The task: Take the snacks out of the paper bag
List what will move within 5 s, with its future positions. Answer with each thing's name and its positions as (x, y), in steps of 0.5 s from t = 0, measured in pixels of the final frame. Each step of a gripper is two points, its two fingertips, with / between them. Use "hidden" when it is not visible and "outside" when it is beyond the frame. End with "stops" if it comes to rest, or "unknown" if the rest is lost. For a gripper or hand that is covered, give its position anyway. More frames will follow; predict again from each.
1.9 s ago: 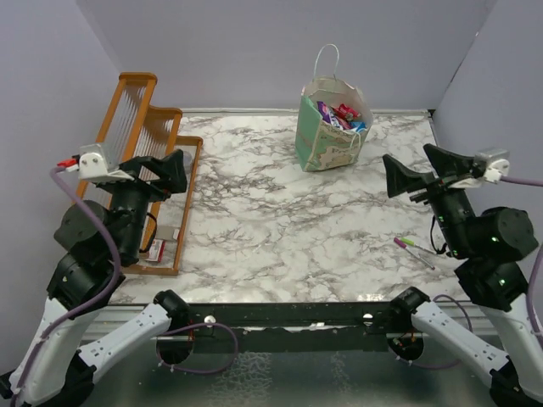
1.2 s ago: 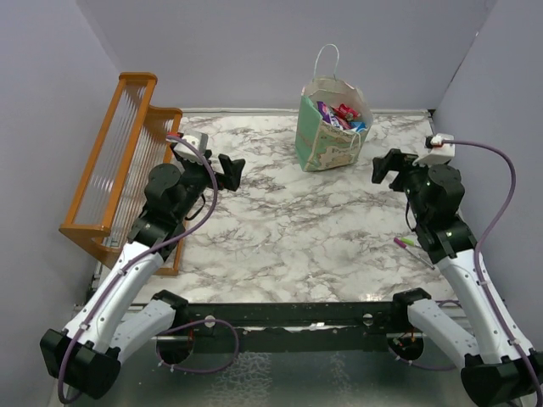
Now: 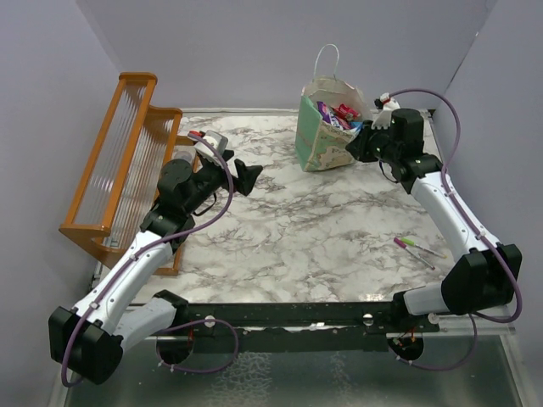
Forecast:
green paper bag: (331, 126) (332, 129) (333, 154) (335, 180) (339, 191) (340, 192) (337, 190) (320, 184) (246, 177) (241, 202) (241, 208)
red snack packet: (346, 114) (347, 118) (349, 146) (345, 165) (346, 173) (347, 174) (343, 172) (321, 165) (247, 156) (248, 184) (249, 191)
blue snack packet: (357, 127) (354, 136) (357, 163) (362, 182) (366, 189) (368, 191) (365, 189) (347, 178) (266, 158) (271, 192) (273, 201)
purple snack packet: (331, 119) (331, 125) (333, 155) (336, 178) (339, 187) (340, 189) (338, 187) (322, 180) (251, 166) (255, 201) (257, 209)
robot's left gripper: (236, 151)/(262, 166) (237, 153)/(263, 168) (237, 154)/(263, 168) (266, 151)/(286, 161) (292, 119)/(311, 122) (316, 121)/(323, 122) (326, 112)/(327, 112) (292, 115)/(292, 115) (251, 121)/(251, 122) (246, 142)/(247, 142) (241, 150)/(242, 151)
robot's right gripper: (347, 147)/(350, 147) (340, 158)/(341, 158) (336, 185)/(337, 184) (356, 202)/(357, 201) (370, 201)/(372, 200) (374, 201)/(377, 200) (377, 200)/(391, 195) (368, 193)/(386, 185) (348, 199)/(363, 190) (326, 199)/(340, 194) (315, 213)/(327, 209)

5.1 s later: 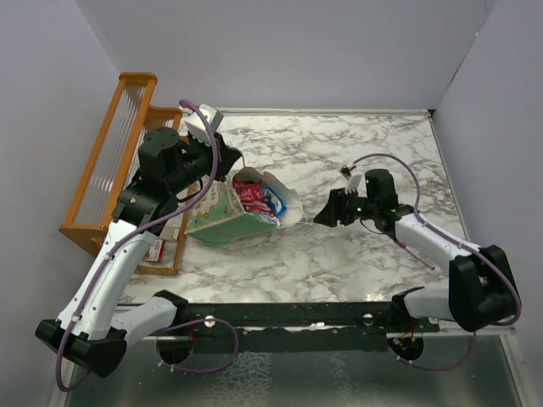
green paper bag: (241, 209) (241, 209) (241, 209) (241, 209) (242, 214) (244, 222) (241, 226) (240, 223) stops
red snack packet: (249, 191) (249, 192) (249, 192) (249, 192) (252, 198) (258, 207) (256, 217) (256, 216) (255, 214) (255, 212) (257, 210)
blue snack packet: (272, 201) (272, 201) (272, 202) (272, 202) (274, 211) (276, 225) (271, 236) (270, 235) (269, 235) hidden (269, 231)
purple snack packet: (257, 209) (257, 210) (257, 210) (257, 211) (257, 220) (256, 233) (251, 243) (250, 241) (248, 237) stops
robot's left gripper: (241, 151)/(242, 151) (241, 152)/(242, 152) (241, 152)/(242, 152) (241, 153)/(241, 153) (244, 146)/(244, 146) (257, 174)/(258, 175) (255, 179)/(255, 179) (252, 177)/(252, 177) stops
robot's right gripper: (315, 219)/(326, 216) (313, 230)/(319, 227) (304, 237)/(308, 232) (299, 229)/(301, 227) (293, 242)/(293, 241) (304, 246)/(307, 244) (290, 248)/(297, 227) (262, 256)/(264, 234) (258, 231)/(260, 215) (259, 209)/(260, 207) (265, 230)/(266, 228)

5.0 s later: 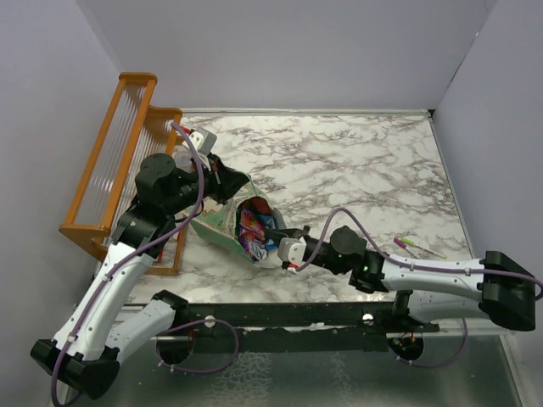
red snack packet: (257, 209) (256, 209) (255, 208) (255, 204) (254, 207) (262, 215) (286, 217) (322, 204) (343, 189) (359, 173) (351, 170)
blue snack packet: (269, 231) hidden hidden (270, 239) (271, 241) (271, 247) (270, 245) stops
robot's left gripper: (250, 175)/(250, 175) (251, 173)/(252, 173) (252, 173)/(252, 173) (251, 175)/(252, 175) (249, 175)/(249, 175) (248, 174)/(249, 174) (246, 173)/(247, 173) (240, 169)/(240, 169) stops
robot's right gripper: (265, 232)/(266, 229) (259, 229)/(261, 216) (254, 215)/(258, 198) (256, 208)/(259, 196) (257, 207)/(257, 205) (265, 221)/(265, 219) (289, 231)/(289, 229) (328, 207)/(329, 206) (340, 209)/(341, 209) (364, 171)/(365, 171) (350, 181)/(362, 186)

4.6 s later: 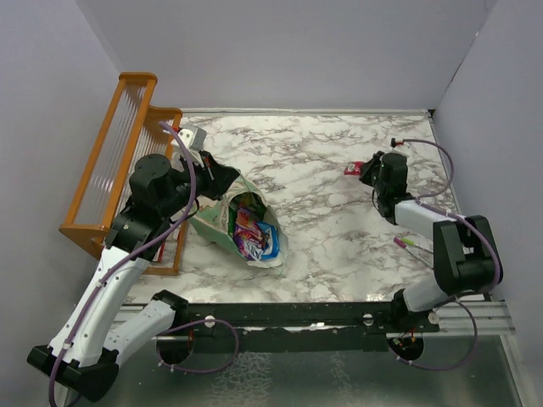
red snack packet: (356, 169) (350, 170) (345, 172) stops
blue snack packet: (268, 241) (268, 241) (269, 242) (269, 242) (268, 241) hidden hidden (271, 241) (290, 237) (325, 214) (343, 193)
robot's right gripper: (361, 165)/(362, 166) (350, 185)/(363, 190) (316, 203)/(329, 201) (283, 243)/(293, 237) (264, 248)/(274, 243) (264, 242)/(278, 236) (268, 239)/(272, 238) (269, 236)/(271, 234) (290, 233)/(291, 231) (329, 209)/(331, 209) (352, 189)/(353, 189)

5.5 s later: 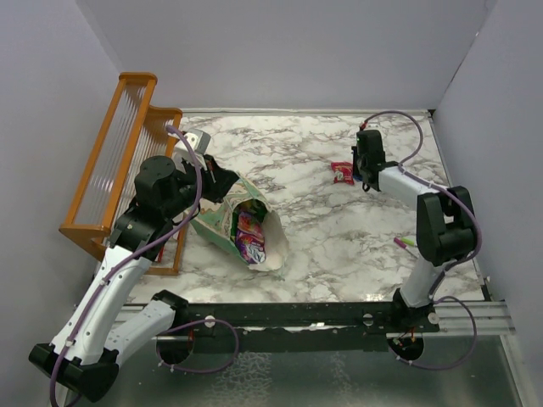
purple snack packet: (250, 238) (250, 238) (250, 238) (250, 238) (250, 238) (249, 237) (249, 237) (250, 235) (252, 231) (260, 231) (259, 231)
robot's right gripper: (360, 168)/(361, 168) (356, 169)/(364, 168) (347, 174)/(361, 174) (306, 222)/(316, 218) (265, 256)/(273, 243) (241, 234)/(256, 224) (229, 229)/(253, 218) (231, 227)/(248, 222) (245, 224)/(247, 223) (256, 221)/(258, 221) (241, 225)/(249, 221)

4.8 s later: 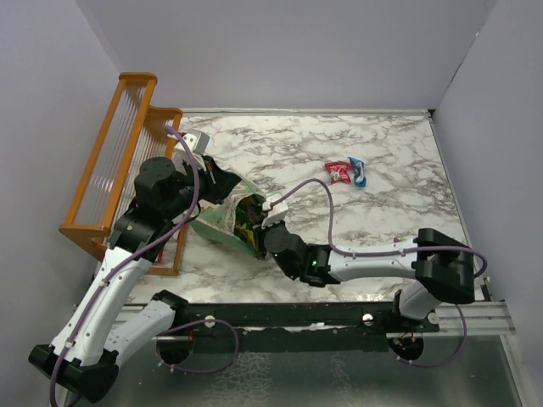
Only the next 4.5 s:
purple snack packet: (260, 231) (256, 231) (256, 232) (258, 231) (263, 231) (267, 231) (275, 231) (320, 224) (346, 204) (393, 179)
robot's left gripper: (239, 175)/(240, 175) (239, 175)/(240, 175) (240, 175)/(241, 175) (240, 175)/(240, 175) (240, 175)/(240, 176) (240, 175)/(240, 175) (240, 175)/(240, 175) (241, 173)/(242, 173) (243, 168)/(244, 169) (250, 181)/(250, 181)
robot's right gripper: (251, 223)/(252, 222) (245, 237)/(258, 229) (252, 256)/(264, 247) (257, 253)/(270, 243) (263, 248)/(269, 244) (269, 241)/(270, 240) (285, 238)/(286, 237) (325, 225)/(327, 225) (348, 200)/(350, 200) (384, 181)/(385, 182)

